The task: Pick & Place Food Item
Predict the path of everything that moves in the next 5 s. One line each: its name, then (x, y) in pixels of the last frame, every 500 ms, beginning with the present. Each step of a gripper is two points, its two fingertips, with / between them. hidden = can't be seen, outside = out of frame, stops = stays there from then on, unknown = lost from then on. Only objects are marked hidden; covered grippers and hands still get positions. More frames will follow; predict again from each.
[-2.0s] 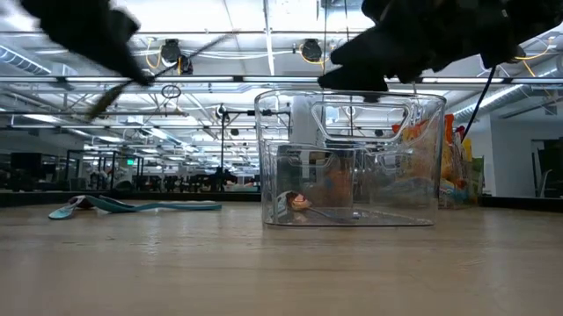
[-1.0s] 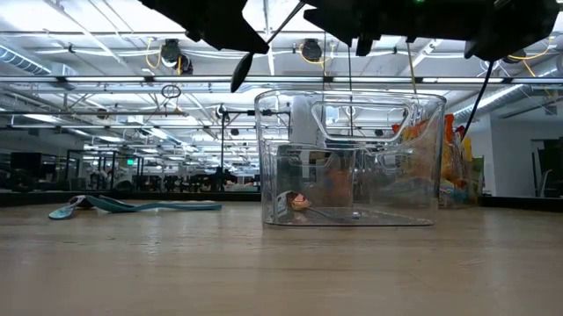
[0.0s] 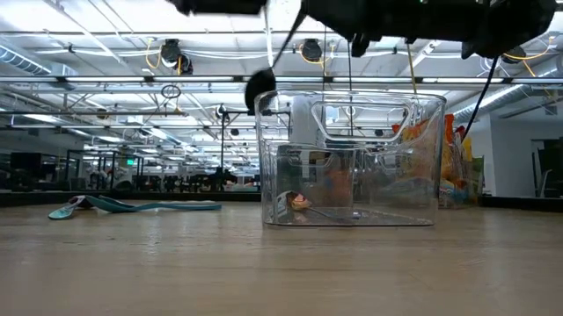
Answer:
dark metal spoon: (274, 68) (327, 136) (331, 158) (326, 175) (336, 210) stops
iridescent spoon with green handle: (72, 207) (72, 207) (72, 207) (72, 207) (72, 207) (72, 207) (68, 207) (62, 196) (86, 151) (162, 66) (221, 32)
robot's left gripper: (261, 10)/(268, 2) outside (233, 7)/outside (232, 11)/outside (220, 4)/outside (90, 166)/(108, 160) (54, 212)/(91, 211) (71, 211)/(79, 211) (117, 161)/(117, 161) (204, 1)/outside (257, 0)/outside
robot's right gripper: (301, 1)/(301, 1) (334, 71)/(334, 71) (320, 114)/(319, 114) (330, 109)/(324, 118) (340, 71)/(327, 95) (350, 53)/(332, 78) (349, 53)/(332, 78) (349, 53)/(332, 78) (349, 53)/(332, 78) (337, 7)/(320, 36) outside

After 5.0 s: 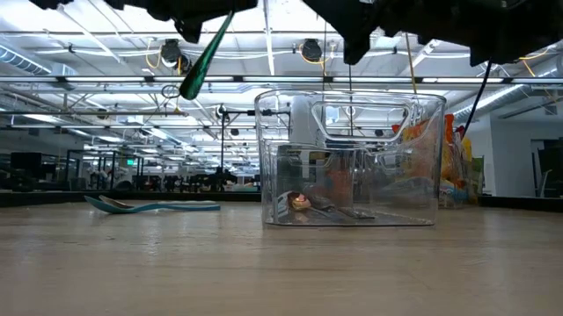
iridescent spoon with green handle: (221, 32) (227, 41) (228, 43) (230, 47) (243, 53) (307, 82) (351, 114) (352, 146) (347, 165) (338, 185) (330, 206)
robot's left gripper: outside (255, 10)/(255, 9) (258, 18)/(258, 16) (258, 19)/(258, 19) (260, 25)/(259, 17) outside outside (231, 5)/outside (230, 7)/outside (211, 58)/(204, 25) (166, 136)/(188, 131)
robot's right gripper: outside outside outside outside outside outside (354, 73)/(354, 73) (351, 106)/(350, 107) (363, 119)/(355, 123) (356, 65)/(346, 77) (359, 62)/(348, 75)

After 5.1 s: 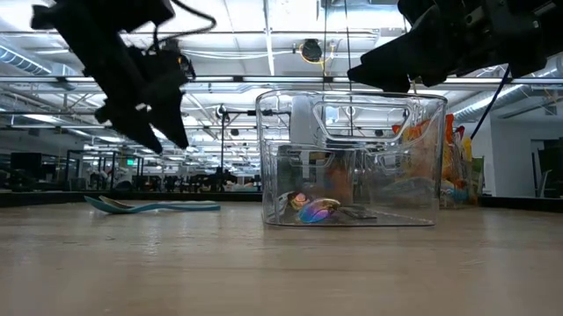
large silver spoon: (151, 205) (151, 205) (151, 205) (151, 204) (152, 204) (150, 204) (157, 187) (173, 131) (174, 49) (176, 11) (165, 3)
iridescent rainbow spoon: hidden hidden (151, 204) (151, 204) (151, 204) (151, 204) (161, 197) (180, 199) (184, 206) stops
robot's left gripper: (166, 150)/(190, 146) (182, 186)/(206, 190) (178, 200)/(199, 206) (177, 191)/(193, 196) (167, 202)/(182, 207) (166, 208)/(172, 209) (174, 195)/(175, 195) (200, 113)/(201, 112) (240, 16)/(239, 14) outside outside
robot's right gripper: (359, 62)/(348, 75) (359, 63)/(348, 75) (359, 63)/(348, 75) (359, 64)/(348, 76) (359, 63)/(348, 75) (359, 63)/(348, 75) (359, 63)/(348, 75) (358, 61)/(348, 73) (353, 21)/(343, 35) outside outside

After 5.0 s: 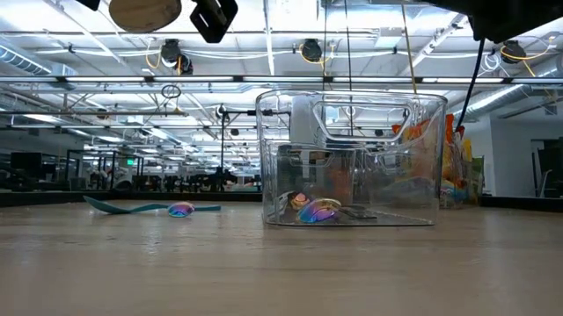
large silver spoon: (165, 3) (160, 1) (159, 1) (161, 12) (216, 39) (309, 94) (337, 158) (340, 183) (345, 209) stops
robot's left gripper: outside outside outside outside outside (242, 3)/outside (241, 12)/outside (241, 14)/outside (237, 22)/outside (139, 142)/(141, 138) (119, 192)/(122, 190)
robot's right gripper: outside outside outside outside outside (338, 7)/(338, 6) (325, 105)/(325, 104) (323, 108)/(326, 108) (325, 96)/(324, 106) (331, 58)/(328, 73) (331, 58)/(328, 72)

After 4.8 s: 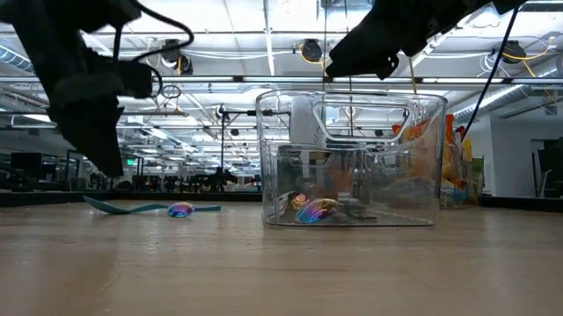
teal plastic spoon: (148, 207) (148, 207) (150, 204) (153, 200) (161, 188) (189, 146) (248, 35) (282, 39) (283, 39) (285, 39) (334, 77)
iridescent rainbow spoon: (181, 209) (181, 209) (181, 209) (181, 208) (179, 209) (168, 215) stops
robot's left gripper: (121, 176)/(125, 175) (116, 200)/(119, 199) (107, 211)/(109, 211) (109, 210)/(110, 211) (106, 209)/(106, 209) (158, 152)/(158, 152) (226, 59)/(227, 59) (264, 58)/(265, 58) (265, 58)/(265, 58) (267, 59)/(267, 58) (261, 66)/(263, 50)
robot's right gripper: (331, 58)/(328, 72) (331, 58)/(328, 72) (331, 58)/(328, 72) (331, 58)/(328, 72) (330, 58)/(328, 72) (330, 58)/(328, 72) (330, 59)/(327, 72) (306, 23)/(310, 34) outside outside outside

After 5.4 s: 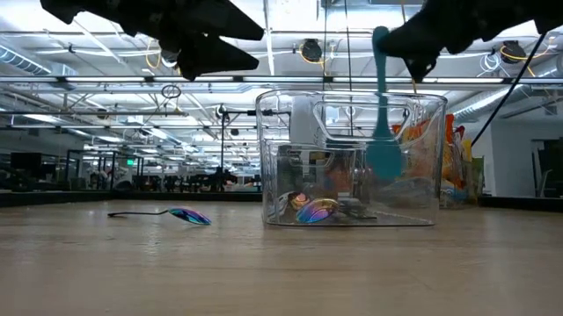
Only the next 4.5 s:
teal plastic spoon: (384, 116) (390, 143) (399, 160) (396, 166) (385, 187) (373, 209) stops
iridescent rainbow spoon: (168, 215) (168, 215) (168, 215) (168, 215) (168, 215) (168, 215) (168, 215) (164, 213) (180, 142) (210, 27)
robot's left gripper: (259, 62)/(261, 34) (256, 67)/(259, 42) (256, 68)/(258, 43) (255, 69)/(258, 45) (255, 71)/(257, 47) (175, 167)/(149, 163) (186, 210)/(155, 226) (167, 234)/(159, 238) (150, 180)/(149, 180) outside
robot's right gripper: (375, 44)/(375, 45) (373, 74)/(373, 75) (373, 91)/(372, 94) (370, 87)/(365, 100) (362, 71)/(356, 90) (362, 70)/(355, 88) (361, 69)/(355, 86) (361, 69)/(355, 86) (361, 69)/(355, 86) (353, 42)/(346, 60)

